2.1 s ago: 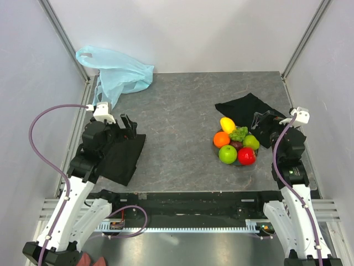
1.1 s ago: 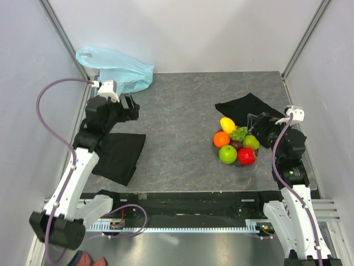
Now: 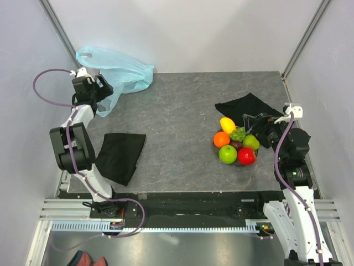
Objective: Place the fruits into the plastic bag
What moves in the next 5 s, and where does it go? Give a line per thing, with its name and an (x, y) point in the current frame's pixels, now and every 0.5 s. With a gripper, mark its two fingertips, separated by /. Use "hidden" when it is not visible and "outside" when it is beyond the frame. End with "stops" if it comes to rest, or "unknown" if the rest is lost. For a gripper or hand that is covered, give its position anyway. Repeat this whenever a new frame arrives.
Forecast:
light blue plastic bag: (116, 73) (116, 73) (117, 75) (118, 81) (124, 98) (142, 115) (160, 127) (158, 126) (163, 127) (172, 124) (185, 116)
robot's left gripper: (99, 94)/(112, 87) (105, 92)/(116, 86) (114, 86)/(114, 86) (117, 77)/(117, 77) (118, 83)/(118, 83) (144, 101)/(144, 101) (154, 113)/(154, 113) (156, 115)/(156, 115) (157, 117)/(158, 119) (142, 105)/(154, 116) (116, 96)/(135, 101)
robot's right gripper: (244, 115)/(263, 115) (245, 114)/(264, 114) (245, 115)/(264, 115) (246, 114)/(265, 114) (240, 113)/(257, 112) (194, 121)/(209, 112) (173, 121)/(189, 107) (168, 125)/(181, 110) (174, 116)/(174, 116) (182, 112)/(182, 112) (197, 102)/(197, 102)

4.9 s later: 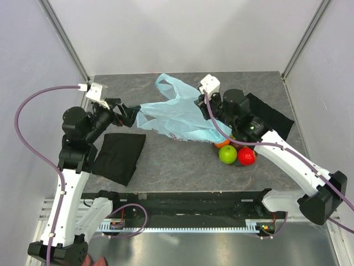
light blue plastic bag: (184, 114) (187, 126) (191, 131) (192, 131) (189, 130) (187, 135) (183, 128) (170, 127) (150, 119) (150, 111) (156, 114)
robot's left gripper: (121, 98)/(139, 105) (113, 94)/(132, 99) (114, 96)/(133, 105) (135, 104)/(147, 116) (138, 110)/(149, 121) (141, 111)/(150, 121) (149, 118)/(149, 118) (141, 105)/(141, 105) (133, 90)/(133, 90) (134, 82)/(134, 82) (136, 97)/(136, 97)
robot's right gripper: (195, 101)/(195, 101) (198, 109)/(198, 109) (198, 110)/(198, 110) (200, 111)/(200, 111) (202, 108)/(202, 108) (201, 111)/(201, 111) (200, 108)/(201, 107) (203, 100)/(214, 88) (217, 98)/(233, 92) (225, 122)/(240, 122) (229, 130)/(244, 132)

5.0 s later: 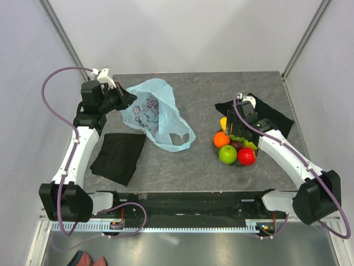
green grape bunch: (239, 134) (239, 134) (238, 135) (241, 134) (243, 128) (198, 126) (165, 121) (153, 114) (156, 116) (162, 125) (163, 125)
robot's left gripper: (136, 97)/(136, 97) (136, 97)/(136, 97) (136, 97)/(136, 97) (137, 97)/(137, 97) (138, 98)/(138, 98) (141, 98)/(141, 98) (143, 100)/(143, 100) stops
robot's right gripper: (229, 130)/(244, 131) (229, 133)/(242, 135) (235, 133)/(237, 133) (241, 132)/(241, 132) (247, 123)/(247, 123) (212, 106)/(212, 106) (167, 114)/(167, 114) (153, 106)/(153, 106) (153, 105)/(158, 102) (156, 117)/(169, 106) (166, 108)/(180, 97)

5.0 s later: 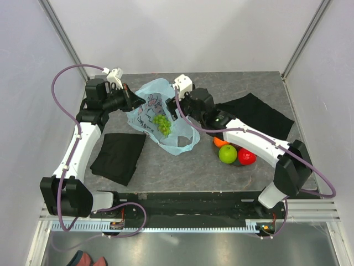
light blue plastic bag: (163, 116) (163, 116) (164, 113) (168, 104) (171, 104) (171, 107) stops
green grape bunch: (163, 125) (163, 125) (164, 124) (170, 119) (175, 120) stops
robot's left gripper: (145, 101)/(145, 101) (145, 101)/(145, 101) (145, 101)/(145, 101) (138, 99)/(148, 99) (123, 98)/(140, 99) (100, 130)/(117, 122) (109, 135)/(125, 131) (119, 125)/(135, 125) (119, 125)/(136, 126) (118, 125)/(135, 126) (116, 125)/(132, 125)
robot's right gripper: (168, 107)/(182, 96) (174, 107)/(187, 99) (178, 105)/(179, 105) (182, 85)/(182, 85) (192, 94)/(192, 94) (191, 97)/(191, 97) stops

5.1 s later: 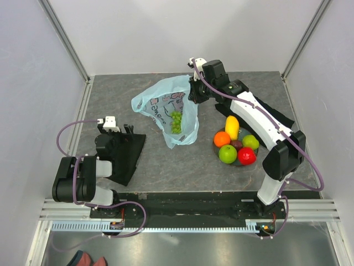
light blue plastic bag: (170, 108) (170, 108) (171, 108) (172, 109) (173, 110) (174, 110) (177, 112) (178, 114) (180, 115) (168, 113) (168, 114)
green grape bunch: (176, 122) (176, 122) (176, 122) (177, 123) (178, 124) (179, 125) (180, 127) (180, 127) (179, 129) stops
robot's left gripper: (115, 125)/(132, 125) (115, 125)/(131, 126) (115, 125)/(131, 125) (115, 125)/(131, 125) (119, 111)/(138, 113) (133, 106)/(151, 112) (154, 121)/(169, 130) (160, 119)/(160, 119) (162, 98)/(162, 98) (153, 109)/(153, 109) (147, 108)/(147, 108)
robot's right gripper: (190, 98)/(190, 98) (190, 98)/(190, 98) (190, 99)/(190, 99) (191, 103)/(191, 103) (193, 102)/(193, 102) (193, 99)/(193, 99) (193, 100)/(193, 100) (192, 100)/(192, 100) (183, 96)/(196, 90) (206, 109)/(224, 103) (219, 145)/(236, 142)

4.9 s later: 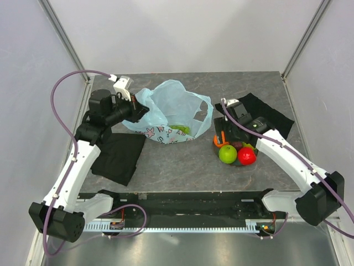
green apple: (228, 154) (228, 154) (227, 154) (227, 154) (226, 152) (207, 137) (182, 119) (166, 117) (165, 119) (164, 121) hidden
robot's right gripper: (218, 139)/(235, 136) (220, 149)/(237, 146) (219, 151)/(235, 148) (221, 150)/(234, 148) (220, 149)/(233, 146) (201, 132)/(212, 127) (181, 109)/(192, 105) (158, 120)/(169, 115) (160, 121)/(171, 118) (159, 123)/(172, 117) (176, 115)/(192, 109)

